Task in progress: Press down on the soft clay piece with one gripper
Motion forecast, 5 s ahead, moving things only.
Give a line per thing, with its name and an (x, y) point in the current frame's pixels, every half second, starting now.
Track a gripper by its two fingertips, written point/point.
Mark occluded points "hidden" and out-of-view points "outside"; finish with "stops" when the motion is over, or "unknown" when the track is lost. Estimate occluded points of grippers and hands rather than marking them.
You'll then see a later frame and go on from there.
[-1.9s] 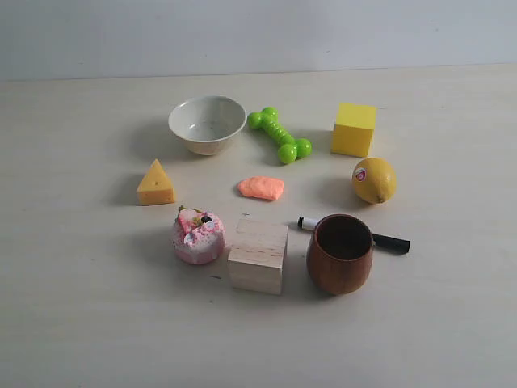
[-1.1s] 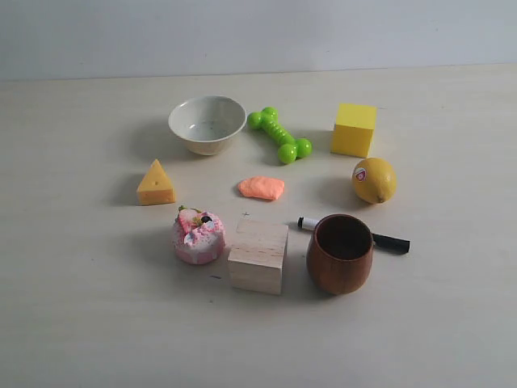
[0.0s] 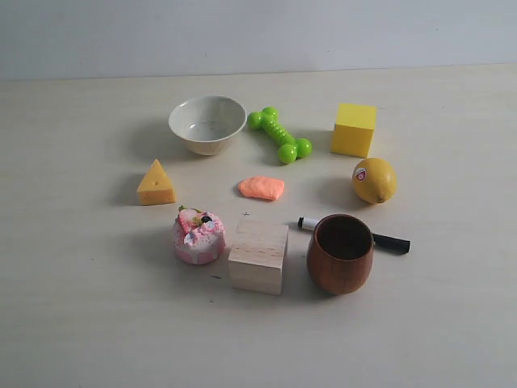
robot's right gripper: outside outside (410, 66)/(410, 66) (391, 37)/(391, 37) (357, 58)/(358, 58) (299, 94)/(299, 94) (260, 159)/(260, 159) (275, 180)/(276, 180) (271, 177)/(271, 177) (264, 188)/(264, 188) (264, 197)/(264, 197)

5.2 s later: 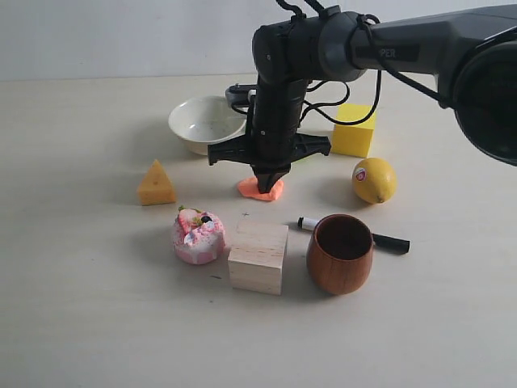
robot's right gripper: (264, 199)/(264, 199) (264, 201)/(264, 201) (265, 204)/(265, 204) (266, 190)/(266, 190) (269, 184)/(269, 184) (269, 78)/(269, 78) (316, 26)/(317, 26) outside outside outside outside

